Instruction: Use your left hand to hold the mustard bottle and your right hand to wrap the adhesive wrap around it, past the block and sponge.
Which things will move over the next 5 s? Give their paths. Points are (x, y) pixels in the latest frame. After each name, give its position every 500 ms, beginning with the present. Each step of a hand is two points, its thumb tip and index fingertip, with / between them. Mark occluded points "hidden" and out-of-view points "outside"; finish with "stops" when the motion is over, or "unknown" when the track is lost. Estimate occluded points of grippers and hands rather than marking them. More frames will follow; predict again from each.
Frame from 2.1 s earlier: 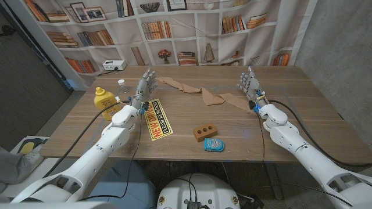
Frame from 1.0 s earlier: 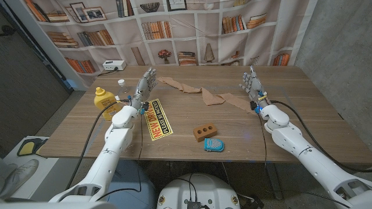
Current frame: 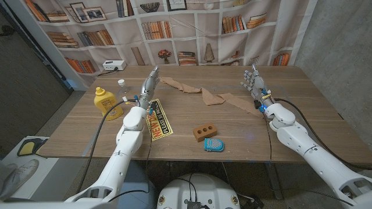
left robot hand: (157, 66)/(158, 68) (159, 65)/(157, 66) (160, 64)/(158, 64) (160, 64)/(157, 63) (160, 66)/(156, 63) (158, 67)/(153, 64) (157, 67)/(151, 64) (158, 67)/(151, 63) (158, 66)/(151, 60) (157, 65)/(149, 59) (156, 65)/(147, 59)

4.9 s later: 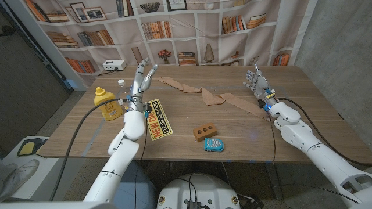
left robot hand: (156, 65)/(148, 59) (153, 66)/(144, 59) (149, 66)/(139, 59) (145, 68)/(135, 61) (141, 69)/(130, 62) (137, 70)/(126, 62) (133, 72)/(122, 64) (129, 73)/(117, 66) (124, 74)/(111, 67) (119, 75)/(104, 68) (117, 76)/(98, 67)

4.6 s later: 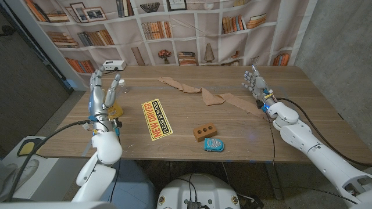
left robot hand: (119, 75)/(103, 68) (117, 76)/(97, 67) (115, 77)/(92, 66) (113, 77)/(88, 65) (113, 78)/(87, 64) (110, 80)/(83, 66) (108, 81)/(80, 68) (108, 83)/(81, 71) (108, 85)/(82, 73) (107, 86)/(81, 75) (107, 87)/(81, 77)

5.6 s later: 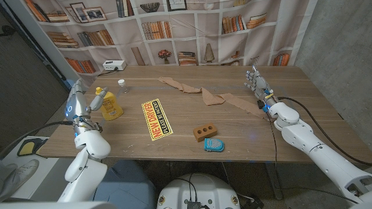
left robot hand: (106, 88)/(81, 79) (106, 89)/(80, 80) (107, 90)/(80, 82) (107, 90)/(81, 84) (108, 91)/(81, 85) (108, 91)/(81, 86) (108, 92)/(81, 86) (109, 93)/(83, 87) (110, 93)/(85, 88) (112, 94)/(88, 89) (114, 94)/(91, 89)

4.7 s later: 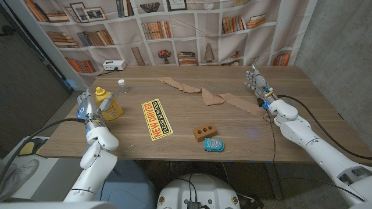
yellow mustard bottle: (108, 104) (108, 104) (110, 103) (112, 103) (114, 102) (118, 103) (122, 104) (125, 102) (128, 99) (130, 95) (134, 92)
left robot hand: (113, 94)/(89, 88) (115, 95)/(92, 89) (117, 95)/(95, 89) (119, 95)/(98, 90) (121, 95)/(100, 91) (124, 95)/(104, 91) (128, 96)/(108, 92) (131, 95)/(111, 91) (133, 90)/(112, 88) (136, 86)/(114, 85) (139, 82)/(117, 83)

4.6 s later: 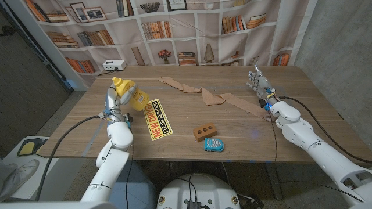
yellow mustard bottle: (131, 94) (135, 91) (140, 88) (144, 84) (147, 82) (146, 78) (146, 76) (149, 74) stops
left robot hand: (137, 85)/(115, 84) (140, 81)/(118, 82) (143, 78)/(121, 80) (146, 74)/(125, 78) (147, 71)/(128, 77) (144, 69)/(130, 75) (142, 66)/(133, 73) (145, 64)/(137, 71) stops
right robot hand: (256, 66)/(249, 72) (256, 65)/(250, 71) (256, 64)/(251, 71) (254, 64)/(251, 69) (253, 64)/(252, 68) (252, 64)/(252, 67) (251, 64)/(252, 66) (251, 64)/(253, 65) (253, 65)/(255, 65) (254, 67)/(257, 65) (251, 72)/(256, 68)

